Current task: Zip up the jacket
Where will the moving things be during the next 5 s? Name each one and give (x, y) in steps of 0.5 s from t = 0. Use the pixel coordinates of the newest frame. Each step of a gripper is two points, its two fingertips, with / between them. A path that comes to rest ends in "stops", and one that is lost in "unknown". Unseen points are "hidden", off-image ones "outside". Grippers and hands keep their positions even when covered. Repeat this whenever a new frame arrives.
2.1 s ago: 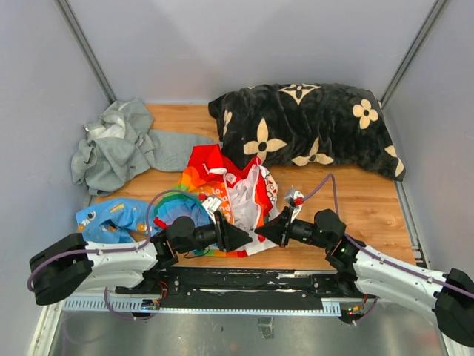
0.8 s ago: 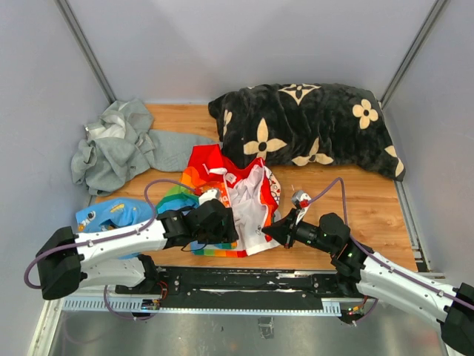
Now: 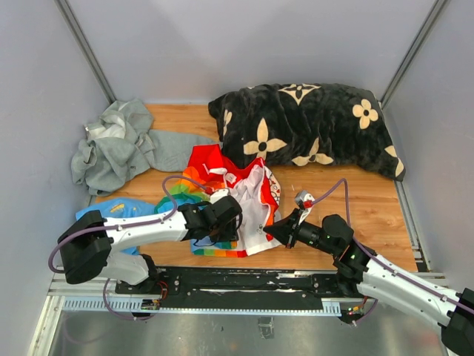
robot's left gripper: (228, 238)/(238, 237) (234, 238)/(236, 237) (235, 232)/(235, 232) (237, 222)/(237, 222) (239, 218)/(239, 218) stops
robot's right gripper: (264, 227)/(264, 227) (264, 228)/(264, 227) (263, 230)/(264, 229) (260, 231)/(260, 231) (254, 228)/(254, 227) stops

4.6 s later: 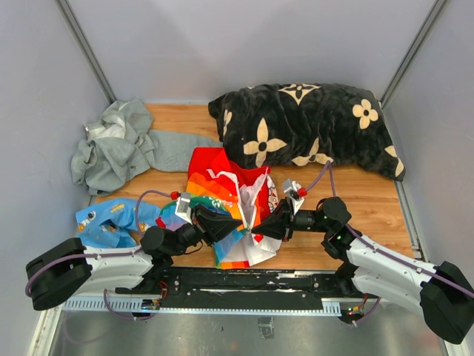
robot's right gripper: (252, 230)/(252, 229) (252, 230)/(252, 229) (252, 228)/(252, 228) (252, 228)/(252, 227) (254, 228)/(254, 228) (254, 228)/(254, 228) (253, 223)/(253, 222) (252, 220)/(252, 219) (252, 221)/(252, 221) (252, 222)/(252, 221) (252, 217)/(252, 217)

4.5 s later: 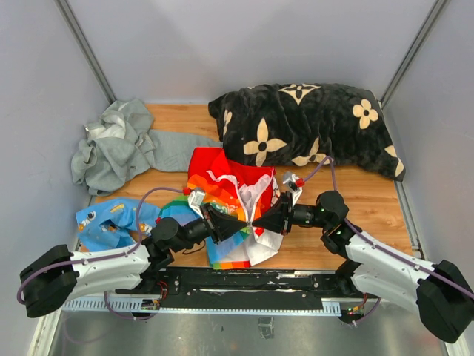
robot's right gripper: (252, 222)/(253, 221) (252, 216)/(252, 216) (255, 215)/(261, 205) (253, 242)/(257, 222) (255, 243)/(256, 232) (253, 233)/(255, 224) (250, 233)/(252, 223) (253, 228)/(255, 221) (254, 230)/(256, 226) stops

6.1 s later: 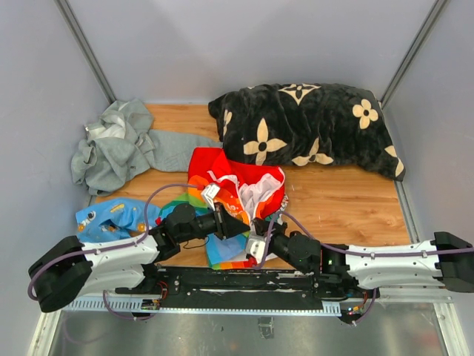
rainbow and red jacket: (228, 208) (228, 209) (229, 209) (229, 209) (230, 208) (251, 184) (272, 161) (273, 176) (272, 194) (269, 199) (268, 200)
robot's left gripper: (249, 227)/(249, 227) (245, 238)/(245, 238) (237, 238)/(241, 239) (244, 214)/(252, 215) (249, 218)/(249, 218) (247, 207)/(247, 207) (252, 117)/(252, 117) (232, 206)/(232, 206) (232, 210)/(232, 210) (226, 207)/(226, 207) (222, 209)/(226, 210)
robot's right gripper: (254, 219)/(254, 218) (257, 201)/(257, 200) (253, 208)/(253, 208) (252, 211)/(252, 210) (255, 207)/(255, 206) (272, 162)/(273, 162) (308, 112)/(308, 111) (277, 190)/(278, 190) (283, 191)/(283, 191) (300, 183)/(300, 183) (297, 187)/(298, 186)

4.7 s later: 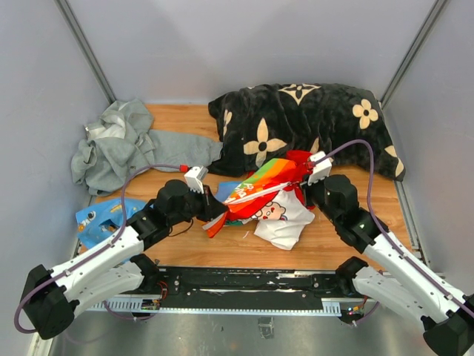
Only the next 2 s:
robot's left gripper: (226, 207)/(226, 207) (212, 206)/(226, 207) (168, 189)/(188, 191) (146, 196)/(166, 195) (145, 196)/(166, 195)
robot's right gripper: (300, 182)/(301, 182) (299, 189)/(308, 185) (324, 194)/(355, 187) (347, 199)/(380, 197) (344, 200)/(376, 197)

